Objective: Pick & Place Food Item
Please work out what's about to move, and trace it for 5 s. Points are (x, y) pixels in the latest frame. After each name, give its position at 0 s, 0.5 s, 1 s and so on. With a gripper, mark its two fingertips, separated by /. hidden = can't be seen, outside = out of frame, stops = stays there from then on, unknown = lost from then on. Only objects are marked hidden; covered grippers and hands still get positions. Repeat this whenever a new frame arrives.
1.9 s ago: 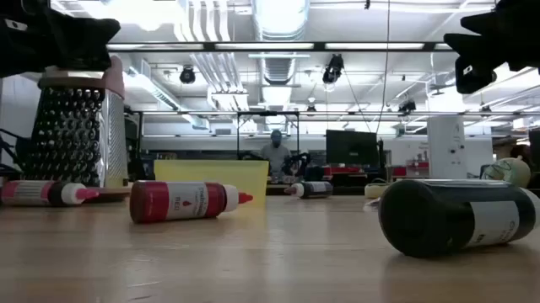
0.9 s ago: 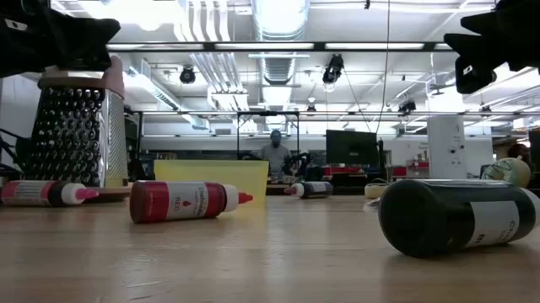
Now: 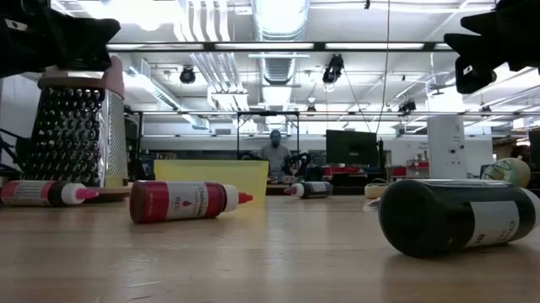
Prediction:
robot's right gripper: (460, 25)/(445, 38) (460, 25)/(445, 38) (459, 25)/(445, 38) (459, 23)/(445, 36) (459, 25)/(445, 37) (439, 40)/(431, 48) (431, 56)/(425, 62) (410, 58)/(407, 64) (369, 86)/(370, 89) (339, 126)/(339, 126) (322, 148)/(320, 148)

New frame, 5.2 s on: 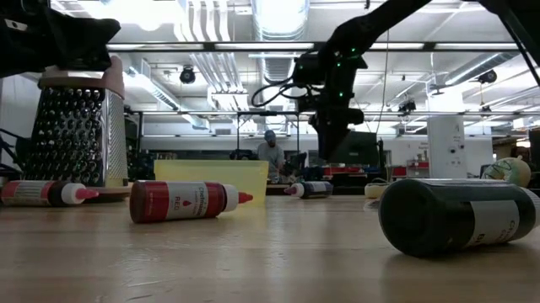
robot's right gripper: (325, 159)/(321, 159) (314, 169)/(310, 168) (311, 170)/(306, 168) (312, 170)/(307, 169) (314, 172)/(308, 171) (317, 174)/(305, 172) (317, 184)/(304, 179) (315, 192)/(303, 186) (320, 198)/(308, 192) (318, 197)/(308, 192) (316, 196)/(310, 193)

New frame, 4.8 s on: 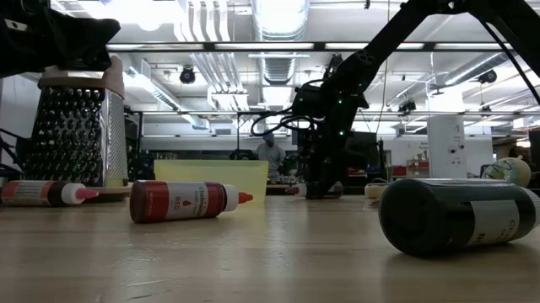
dark purple food coloring bottle: (316, 190) (316, 190) (316, 190) (314, 165) (290, 132) (266, 100) (250, 97) (235, 128) (230, 158) (230, 168) (231, 174)
robot's right gripper: (317, 196)/(309, 193) (316, 196)/(310, 193) (316, 196)/(310, 193) (310, 169)/(306, 166) (289, 122)/(287, 121) (261, 93)/(258, 94) (241, 91)/(239, 93) (226, 126)/(225, 127) (226, 157)/(225, 158) (225, 174)/(224, 174) (225, 175)/(224, 175)

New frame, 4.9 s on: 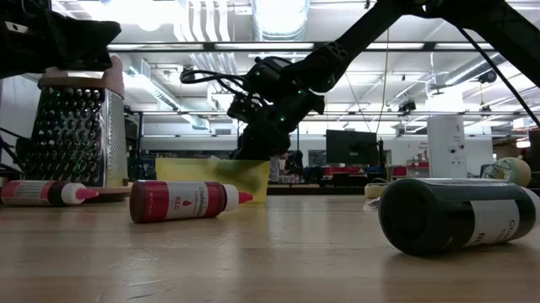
dark purple food coloring bottle: (231, 173) (232, 174) (233, 175) (234, 176) (236, 183) (238, 189) stops
yellow plastic container: (213, 181) (215, 180) (218, 179) (224, 178) (226, 179) (227, 181) stops
robot's right gripper: (225, 175)/(224, 175) (228, 177)/(227, 178) (234, 181)/(233, 183) (233, 181)/(233, 183) (233, 181)/(231, 182) (232, 180)/(230, 182) (232, 180)/(230, 181) (230, 176)/(229, 177) (226, 148)/(225, 149) (233, 96)/(230, 97) (253, 72)/(245, 76)

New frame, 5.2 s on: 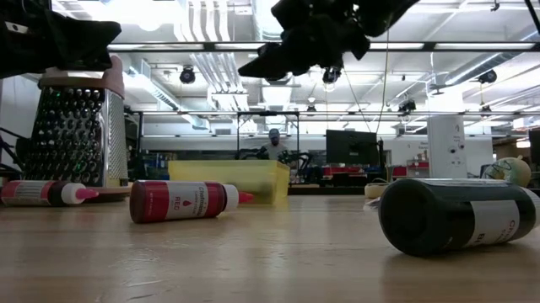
red food coloring bottle: (186, 201) (186, 201) (186, 201) (186, 201) (187, 201) (187, 201) (188, 201) (187, 201) (182, 196) (178, 193) (177, 193)
robot's right gripper: (251, 64)/(240, 69) (257, 54)/(242, 59) (228, 83)/(213, 87) (206, 135)/(192, 138) (213, 163)/(198, 164) (226, 182)/(208, 182) (230, 188)/(213, 190) (226, 186)/(214, 188) (222, 185)/(216, 186) (220, 183)/(216, 184) (225, 186)/(216, 188)

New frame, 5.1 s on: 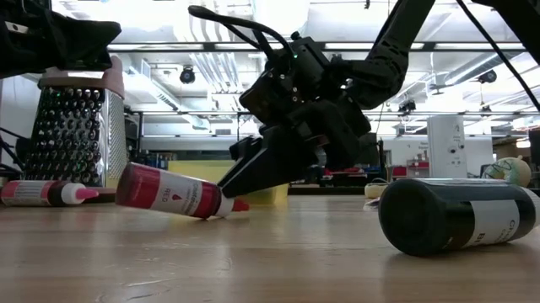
robot's right gripper: (226, 187)/(217, 189) (231, 192)/(216, 195) (218, 212)/(203, 214) (219, 213)/(204, 215) (215, 214)/(206, 215) (216, 213)/(206, 214) (211, 205)/(197, 207) (203, 195)/(189, 196) stops

